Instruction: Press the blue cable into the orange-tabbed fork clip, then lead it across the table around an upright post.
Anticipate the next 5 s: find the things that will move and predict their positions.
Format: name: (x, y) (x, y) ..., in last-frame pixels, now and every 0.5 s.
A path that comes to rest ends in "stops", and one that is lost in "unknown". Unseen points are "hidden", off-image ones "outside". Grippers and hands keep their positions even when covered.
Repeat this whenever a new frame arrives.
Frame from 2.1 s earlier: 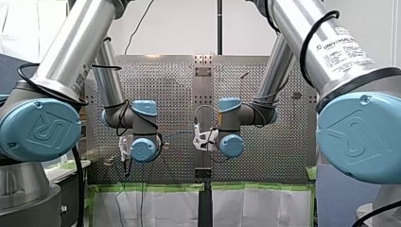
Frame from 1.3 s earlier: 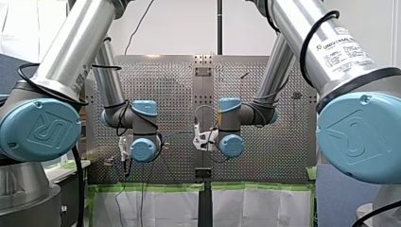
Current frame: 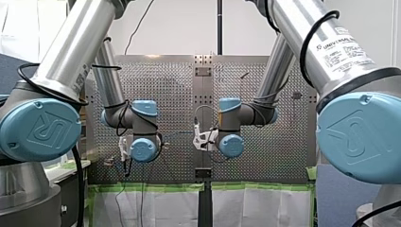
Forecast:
blue cable: (143, 174) (143, 174) (143, 176) (141, 181) (142, 183) (144, 182) (145, 182) (143, 180) (141, 179) (135, 179) (130, 182)
robot's left gripper: (157, 138) (157, 138) (158, 141) (156, 153) (156, 153) (156, 153) (164, 146) (162, 134) (156, 141) (148, 141) (141, 149)
robot's right gripper: (215, 134) (215, 134) (215, 135) (217, 154) (217, 159) (217, 160) (226, 158) (226, 143) (221, 145) (214, 153) (213, 159)

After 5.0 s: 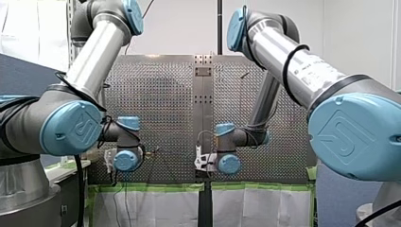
robot's left gripper: (141, 149) (143, 164) (145, 163) (145, 161) (144, 159) (143, 158) stops

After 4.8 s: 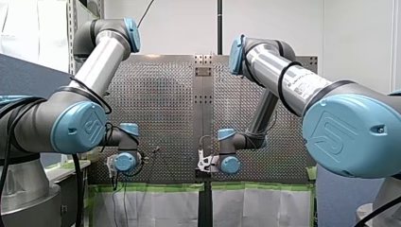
robot's right gripper: (213, 160) (216, 160) (219, 160) (220, 168) (219, 167) (219, 167) (220, 168) (221, 168) (222, 168) (223, 168) (226, 167)

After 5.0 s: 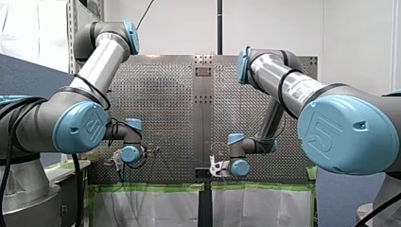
blue cable: (131, 179) (132, 179) (132, 179) (135, 179) (137, 179) (140, 179) (140, 177) stops
robot's left gripper: (144, 152) (140, 150) (141, 150) (141, 156) (144, 163) (142, 164) (145, 157) (147, 156) (148, 152) (150, 153) (152, 153)

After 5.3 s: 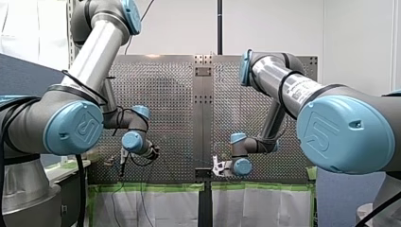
blue cable: (142, 175) (142, 175) (140, 176) (142, 176) (142, 176) (143, 175) (143, 175) (143, 175) (144, 174) (144, 172) (145, 168)
robot's left gripper: (156, 154) (163, 153) (162, 151) (164, 154) (166, 150) stops
robot's right gripper: (229, 167) (229, 168) (229, 168) (230, 168) (231, 168) (231, 168) (231, 168) (231, 168) (231, 168) (232, 155) (229, 132)

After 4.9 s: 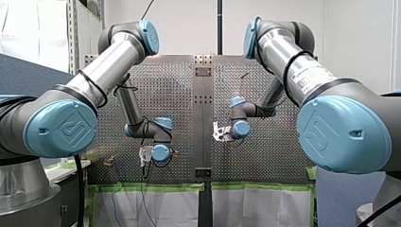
blue cable: (145, 169) (147, 163) (150, 157) (153, 154) (155, 151) (156, 150) (156, 149) (158, 147) (159, 146) stops
robot's left gripper: (168, 151) (168, 151) (171, 148) (178, 131) (180, 124) (186, 110) (193, 100) (199, 88) (204, 77) (206, 75) (208, 75)
robot's right gripper: (229, 137) (228, 112) (227, 93) (227, 73) (229, 61) (231, 61) (235, 60) (239, 59) (243, 59) (247, 62) (251, 63)

